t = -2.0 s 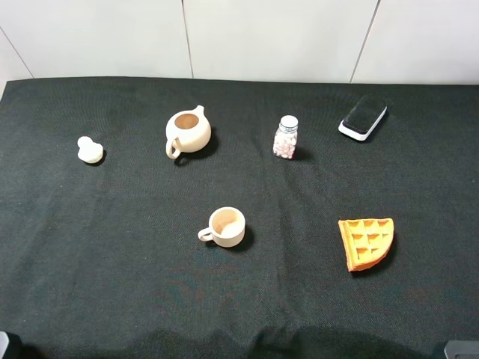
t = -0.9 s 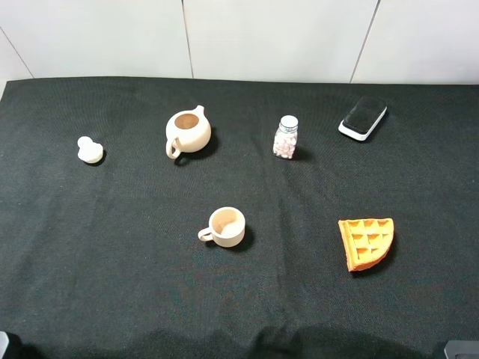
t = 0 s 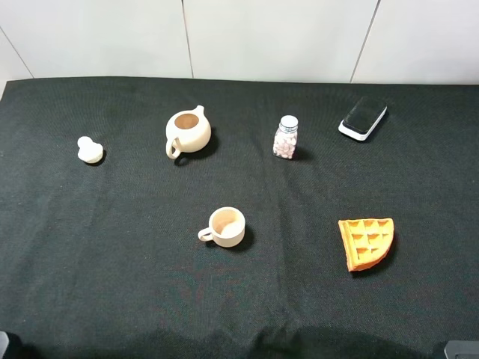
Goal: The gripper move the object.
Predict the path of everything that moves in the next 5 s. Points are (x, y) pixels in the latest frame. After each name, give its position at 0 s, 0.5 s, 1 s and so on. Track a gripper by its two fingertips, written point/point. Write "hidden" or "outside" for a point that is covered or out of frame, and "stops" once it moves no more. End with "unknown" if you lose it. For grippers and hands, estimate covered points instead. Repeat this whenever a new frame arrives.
small white toy duck: (90, 150) (90, 150) (90, 150) (90, 150) (90, 150) (90, 150) (90, 150) (90, 150) (90, 150) (87, 149) (81, 147)
black robot gripper: outside outside outside (33, 129)/(0, 114) (53, 132)/(15, 118) (70, 141)/(35, 128) (86, 146)/(56, 133) (101, 156)/(72, 142) (103, 158)/(75, 144) (99, 158)/(77, 147) (94, 156)/(73, 147)

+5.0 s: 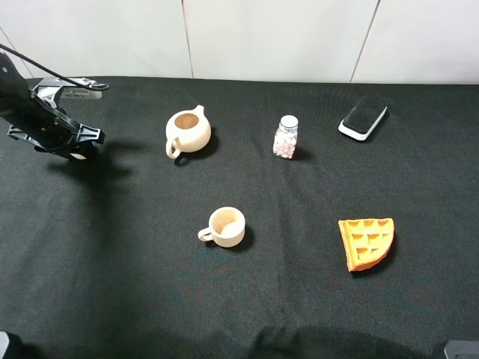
small white toy duck: (81, 147) (80, 148) (73, 144) (59, 132) (45, 119) (51, 123) (102, 134) (140, 141) (175, 147) (226, 144) (292, 145)
black robot gripper: (94, 156)/(73, 147) (93, 157)/(72, 148) (87, 153)/(65, 144) (75, 141)/(50, 131) (63, 129)/(36, 119) (70, 134)/(43, 123) (118, 147)/(93, 132) (155, 155)/(132, 138) (188, 161)/(167, 143) (238, 160)/(218, 141) (301, 162)/(284, 142)

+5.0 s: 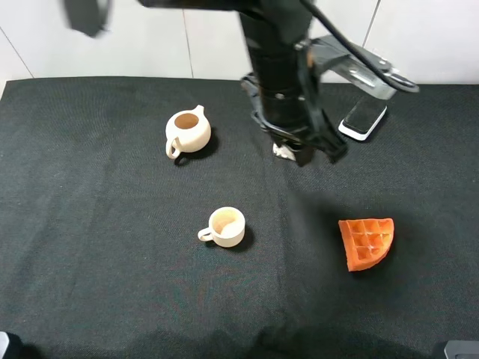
small white toy duck: (297, 146) (327, 170) (329, 190) (325, 199) (322, 209) (321, 213) stops
black robot gripper: (306, 163)/(289, 143) (333, 185)/(318, 165) (334, 206)/(320, 186) (331, 214)/(316, 195) (329, 223)/(314, 204) (329, 227)/(311, 205) (331, 228)/(307, 199) (334, 229)/(304, 193) (346, 208)/(310, 165) (359, 187)/(315, 138) (356, 160)/(306, 105)

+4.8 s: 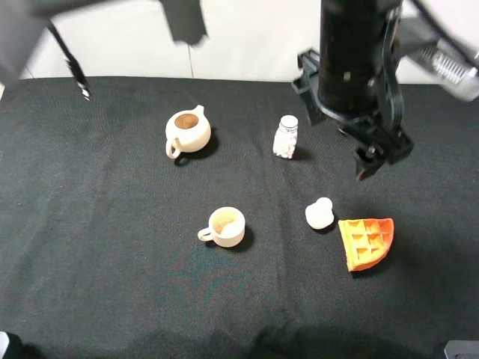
black robot gripper: (365, 176)/(318, 124) (346, 142)/(293, 85) (308, 130)/(251, 68) (218, 157)/(152, 85) (131, 189)/(84, 102) (42, 189)/(24, 103) outside outside outside outside outside

